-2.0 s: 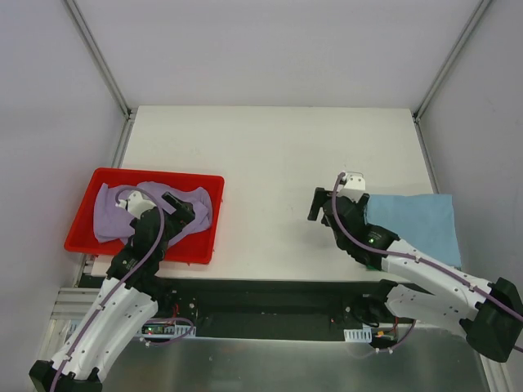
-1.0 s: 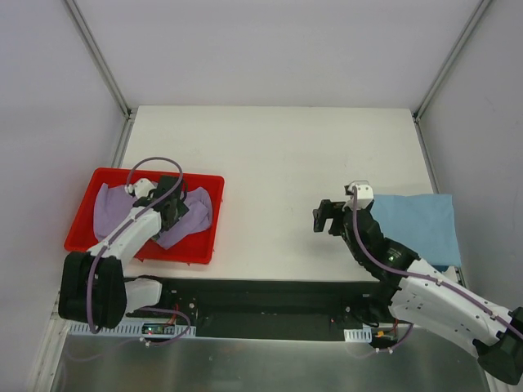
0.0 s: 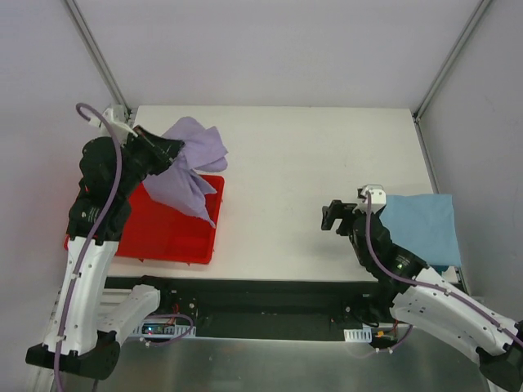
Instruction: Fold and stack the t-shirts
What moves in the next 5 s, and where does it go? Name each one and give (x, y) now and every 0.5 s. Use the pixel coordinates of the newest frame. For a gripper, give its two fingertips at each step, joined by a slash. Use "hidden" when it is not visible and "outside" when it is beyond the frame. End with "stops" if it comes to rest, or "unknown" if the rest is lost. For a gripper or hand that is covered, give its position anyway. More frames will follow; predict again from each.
purple t-shirt: (186, 167) (299, 186) (285, 218) (284, 219) (284, 219) (284, 219) (284, 219) (284, 219) (285, 219) (288, 215) (297, 201)
robot's left gripper: (183, 141)/(184, 141) (290, 159)/(291, 160) (247, 166)/(274, 162) (236, 204)/(264, 204) (226, 250)/(255, 250) (232, 252)/(253, 251) (245, 246)/(246, 246) (243, 246)/(244, 246) (240, 246)/(241, 245) (230, 236)/(231, 236) (211, 159)/(212, 159)
robot's right gripper: (324, 207)/(353, 208) (334, 209)/(363, 211) (343, 219)/(373, 222) (326, 228)/(356, 226) (286, 215)/(311, 206) (282, 214)/(306, 205) (289, 212)/(310, 211) (291, 217)/(297, 218) (296, 213)/(299, 213) (308, 204)/(310, 204) (379, 145)/(381, 145)

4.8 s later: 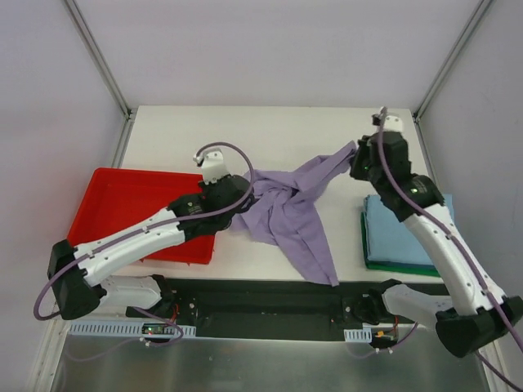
purple t-shirt: (293, 207) (305, 187) (297, 175) (290, 170) (302, 173) (302, 173) (304, 165) (298, 161) stops
robot's left gripper: (225, 189)/(226, 188) (184, 121)/(185, 121) (196, 90)/(197, 90) (243, 84)/(264, 87) (245, 108)/(275, 112) (259, 212)/(285, 216) (251, 191)/(276, 189) (247, 148)/(272, 146) (248, 189)/(274, 192) (241, 202)/(267, 203) (237, 201)/(263, 202)
robot's right gripper: (352, 161)/(354, 161) (454, 134)/(456, 135) (448, 116)/(450, 117) (394, 130)/(403, 132) (366, 135)/(395, 139) (316, 183)/(341, 187) (307, 192)/(330, 201) (274, 201)/(296, 206) (314, 186)/(340, 181) (341, 183)/(357, 168) (345, 190)/(355, 180)

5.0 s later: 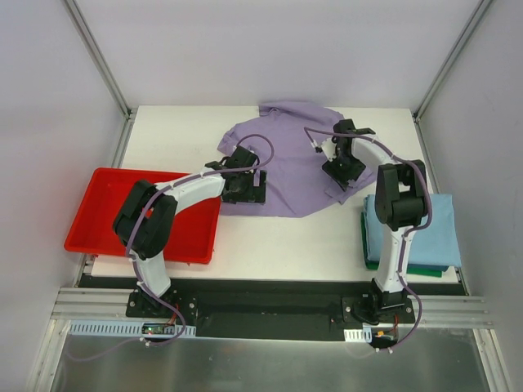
purple t-shirt: (296, 162) (296, 162) (296, 162) (296, 161) (299, 160) (304, 161) (308, 162) (309, 162) (309, 161) (308, 146) (309, 150)
robot's left gripper: (237, 201)/(263, 202) (235, 203)/(261, 204) (233, 203)/(259, 203) (229, 203)/(255, 203) (230, 202)/(257, 202) (233, 206)/(260, 207) (241, 229)/(259, 230) (242, 230)/(255, 231) (252, 222)/(254, 222) (248, 173)/(248, 173) (200, 74)/(201, 74)
robot's right gripper: (345, 189)/(355, 180) (353, 184)/(359, 179) (351, 187)/(356, 183) (361, 176)/(361, 176) (382, 167)/(382, 167) (419, 164)/(419, 164) (420, 167)/(420, 167) (418, 169)/(418, 169) (416, 169)/(416, 169) (421, 149)/(421, 149) (513, 76)/(513, 76)

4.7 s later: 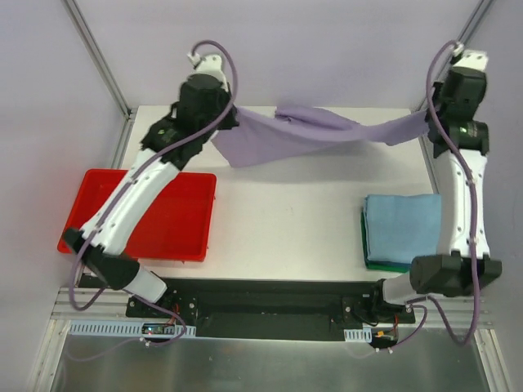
purple t-shirt: (306, 135) (312, 162) (318, 190) (313, 194) (306, 199) (303, 200) (304, 202) (304, 210) (303, 212) (302, 213) (301, 217)
robot's left gripper: (235, 110)/(236, 110) (167, 71)/(168, 71) (154, 63)/(155, 63) (232, 98)/(233, 98) (234, 125)/(235, 125) (239, 119)/(239, 119) (235, 122)/(235, 122) (226, 142)/(227, 142) (213, 140)/(213, 140) (216, 138)/(217, 138) (214, 156)/(217, 156)
robot's right gripper: (447, 110)/(447, 110) outside outside (414, 79)/(414, 79) (368, 121)/(368, 121) (370, 115)/(370, 115) (380, 128)/(380, 128) (382, 165)/(382, 165) (385, 178)/(385, 178) (389, 164)/(389, 164) (381, 215)/(384, 216)

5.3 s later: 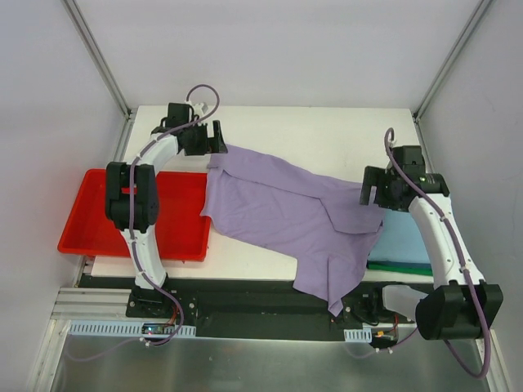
purple t-shirt: (301, 218) (301, 218) (301, 218) (301, 218) (299, 215) (301, 193) (301, 183) (302, 182) (302, 182) (304, 176) (305, 169)
robot's left gripper: (206, 152)/(228, 149) (230, 140)/(249, 138) (231, 156)/(251, 155) (228, 156)/(249, 156) (225, 153)/(247, 153) (225, 139)/(247, 137) (223, 126)/(242, 119) (209, 118)/(230, 111) (226, 123)/(246, 118) (233, 140)/(252, 134) (228, 132)/(248, 126)
robot's right gripper: (363, 202)/(393, 207) (371, 174)/(398, 180) (369, 184)/(386, 190) (373, 188)/(373, 188) (376, 183)/(376, 183) (379, 147)/(379, 147) (381, 139)/(382, 140) (372, 134)/(395, 141) (332, 162)/(355, 169) (344, 156)/(364, 168) (350, 140)/(369, 151)

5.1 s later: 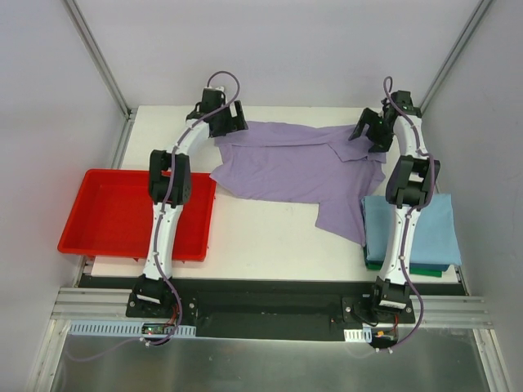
purple t-shirt: (306, 168) (306, 168) (306, 168) (306, 168) (306, 168) (306, 168) (306, 168) (308, 167) (308, 162) (307, 151) (308, 149)
robot's left gripper: (226, 132)/(247, 126) (219, 138)/(246, 134) (215, 180)/(237, 171) (220, 186)/(234, 178) (222, 177)/(223, 176) (224, 177)/(224, 177) (223, 177)/(224, 177) (223, 175)/(224, 174) (225, 164)/(226, 164) (223, 147)/(223, 147) (226, 138)/(227, 138)
robot's right gripper: (350, 140)/(369, 150) (338, 158)/(366, 159) (327, 211)/(352, 212) (325, 213)/(350, 213) (327, 215)/(352, 215) (326, 235)/(351, 235) (340, 236)/(346, 237) (348, 229)/(348, 229) (355, 201)/(355, 201) (370, 153)/(370, 153) (372, 129)/(372, 129)

